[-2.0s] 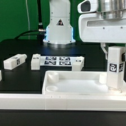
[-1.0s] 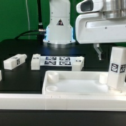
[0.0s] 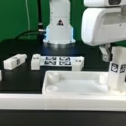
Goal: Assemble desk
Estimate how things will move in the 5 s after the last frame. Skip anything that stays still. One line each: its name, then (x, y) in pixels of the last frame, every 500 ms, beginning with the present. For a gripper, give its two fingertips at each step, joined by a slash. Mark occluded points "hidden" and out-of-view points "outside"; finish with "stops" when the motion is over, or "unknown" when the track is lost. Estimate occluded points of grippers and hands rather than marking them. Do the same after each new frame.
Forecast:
gripper: (111, 60)/outside (114, 59)/(122, 57) (111, 59)/(123, 58) (111, 59)/(123, 59) (111, 58)/(122, 59) (105, 58)/outside (105, 59)/outside (108, 60)/outside (113, 59)/(124, 56) (114, 59)/(123, 57) (111, 58)/(123, 58)

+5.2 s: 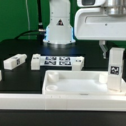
gripper: (110, 58)/(123, 59) (113, 57)/(123, 60) (110, 57)/outside (105, 58)/outside (106, 59)/outside (108, 61)/outside (114, 60)/(124, 58) (112, 59)/(124, 59) (112, 59)/(124, 60) (116, 58)/(124, 61) (112, 57)/outside

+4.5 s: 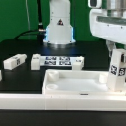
gripper: (116, 58)/(124, 61) (112, 57)/outside (107, 58)/outside (105, 59)/outside (106, 61)/outside (112, 60)/(123, 59) (111, 60)/(123, 60) (112, 59)/(124, 61) (114, 59)/(124, 61) (107, 59)/outside (105, 61)/outside

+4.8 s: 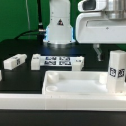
gripper: (105, 60)/outside (106, 62)/outside (107, 63)/outside (114, 62)/(124, 61) (112, 62)/(124, 61) (110, 61)/(122, 62) (111, 60)/(121, 63) (107, 59)/outside (104, 61)/outside (107, 62)/outside (112, 63)/(125, 61)

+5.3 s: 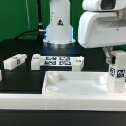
white desk leg: (117, 72) (112, 72) (106, 72) (105, 71) (108, 70) stops
white desk top: (84, 86) (80, 83) (77, 81) (75, 81) (75, 83) stops
gripper: (114, 63)/(124, 61) (112, 62)/(124, 62) (105, 61)/(118, 63) (95, 60)/(113, 64) (95, 54)/(120, 58) (91, 44)/(116, 46) (91, 44)/(116, 46) (81, 49)/(102, 50) (78, 51)/(100, 52) (66, 58)/(85, 60) (64, 58)/(82, 60)

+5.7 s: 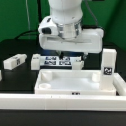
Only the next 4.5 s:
white desk leg: (78, 64) (78, 64) (78, 64) (78, 64) (78, 64) (77, 64) (75, 61) (72, 57) (71, 55) (69, 52)
gripper: (63, 58)/(81, 59) (63, 59)/(82, 60) (67, 59)/(85, 59) (66, 61)/(84, 61) (66, 64)/(83, 65) (68, 66)/(83, 66) (71, 66)/(79, 66) (68, 59)/(76, 58) (67, 58)/(75, 57) (63, 50)/(72, 49)

